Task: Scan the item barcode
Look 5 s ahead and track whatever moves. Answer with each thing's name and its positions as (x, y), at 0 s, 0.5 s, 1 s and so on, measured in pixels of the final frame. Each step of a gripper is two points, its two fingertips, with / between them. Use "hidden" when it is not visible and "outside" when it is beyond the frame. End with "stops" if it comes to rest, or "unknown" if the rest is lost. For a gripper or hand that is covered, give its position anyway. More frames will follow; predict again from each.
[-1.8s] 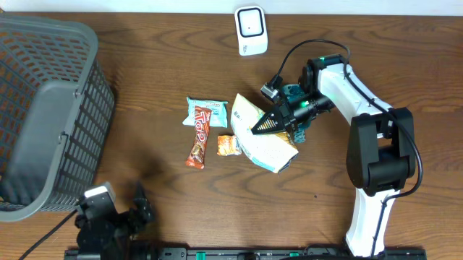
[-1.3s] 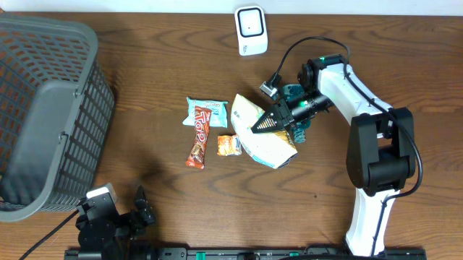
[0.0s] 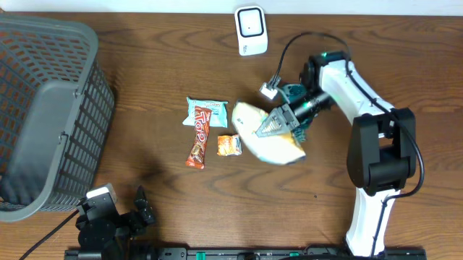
yellow snack bag: (266, 134) (271, 100) (276, 66) (284, 49) (351, 60) (398, 81) (410, 105) (407, 108) (399, 106) (417, 112) (437, 119)
robot's right gripper: (259, 132)/(259, 132) (280, 58)/(280, 58) (274, 41)/(274, 41) (274, 44)/(274, 44) (358, 46)/(358, 46) (421, 89)/(421, 89) (414, 104)/(439, 112) (419, 83)/(456, 98) (411, 62)/(411, 62) (382, 96)/(382, 96) (423, 115)/(423, 115)

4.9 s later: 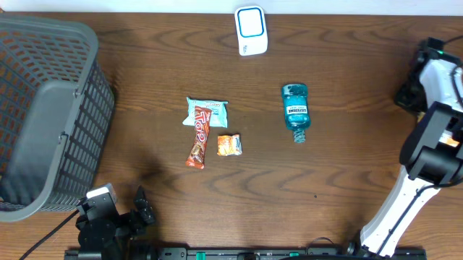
teal mouthwash bottle: (296, 110) (296, 110) (296, 110) (296, 110) (296, 110) (296, 110) (299, 109) (305, 103) (305, 99) (312, 95) (277, 113)
robot's right gripper: (419, 113)/(419, 113) (416, 75)/(431, 82) (345, 58)/(374, 67) (300, 71)/(337, 76) (283, 107)/(316, 106) (280, 114)/(311, 111) (294, 108)/(312, 106) (301, 103)/(318, 100) (301, 99)/(320, 96) (309, 95)/(317, 94) (260, 122)/(265, 120)

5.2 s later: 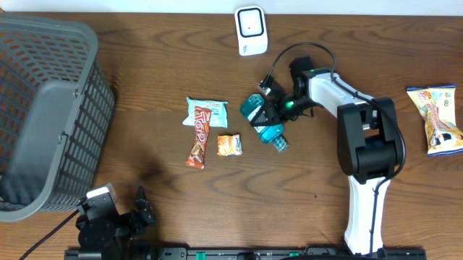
teal mouthwash bottle: (263, 121) (270, 118) (278, 115) (283, 114) (284, 116) (286, 116) (289, 113) stops
robot's right gripper: (253, 127)/(257, 126) (261, 122)/(267, 120) (275, 115)/(284, 112) (272, 119)/(293, 112) (268, 112)/(298, 103) (277, 108)/(293, 103) (280, 103)/(290, 100) (281, 105)/(287, 103) (276, 108)/(290, 104) (276, 106)/(289, 102) (279, 101)/(287, 99)

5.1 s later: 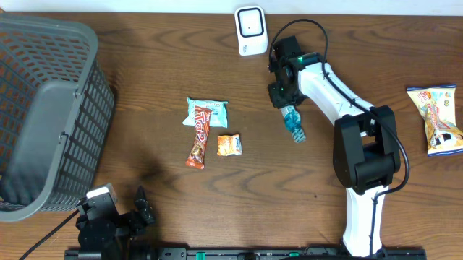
teal mouthwash bottle: (289, 112) (272, 112) (271, 105) (273, 113) (276, 111) (276, 110) (277, 110) (278, 111) (279, 114) (281, 117) (282, 118)
robot's right gripper: (277, 102)/(285, 100) (265, 102)/(272, 100) (265, 97)/(273, 95) (261, 103)/(269, 100) (264, 104)/(276, 99) (270, 109)/(280, 105) (276, 108)/(277, 107) (274, 107)/(279, 106) (271, 119)/(283, 118) (271, 122)/(296, 119) (276, 132)/(300, 129)

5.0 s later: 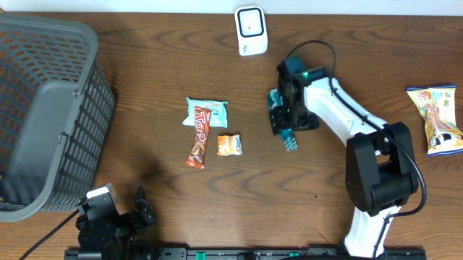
teal mouthwash bottle: (282, 118) (282, 118) (273, 118) (261, 116) (252, 120) (250, 121) (250, 121) (253, 106) (251, 66) (250, 38) (249, 28)
robot's right gripper: (276, 132)/(300, 129) (281, 131)/(290, 130) (271, 132)/(279, 130) (262, 132)/(268, 129) (253, 138)/(256, 135) (252, 139)/(254, 137) (253, 140)/(255, 137) (256, 126)/(258, 121) (256, 76)/(260, 67) (258, 36)/(262, 28) (257, 34)/(260, 27)

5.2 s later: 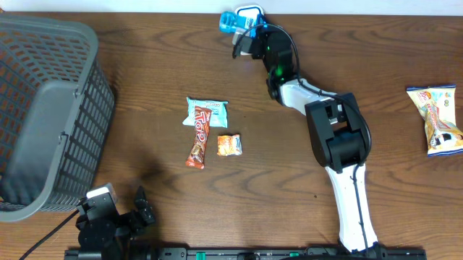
yellow snack bag: (437, 119) (437, 119) (437, 119) (437, 119) (445, 130) (459, 147) (459, 147) (459, 147) hidden (459, 147) (459, 147)
teal mouthwash bottle: (247, 25) (250, 26) (302, 17) (380, 41) (429, 83) (456, 118) (456, 118) (456, 118) hidden (456, 118) (456, 118)
robot's right gripper: (256, 24)/(259, 17) (260, 25)/(262, 17) (308, 20)/(312, 11) (388, 63)/(398, 59) (426, 106)/(437, 106) (439, 112)/outside (450, 77)/outside (395, 65)/(429, 71) (318, 73)/(343, 82) (243, 112)/(269, 107) (230, 141)/(253, 131)

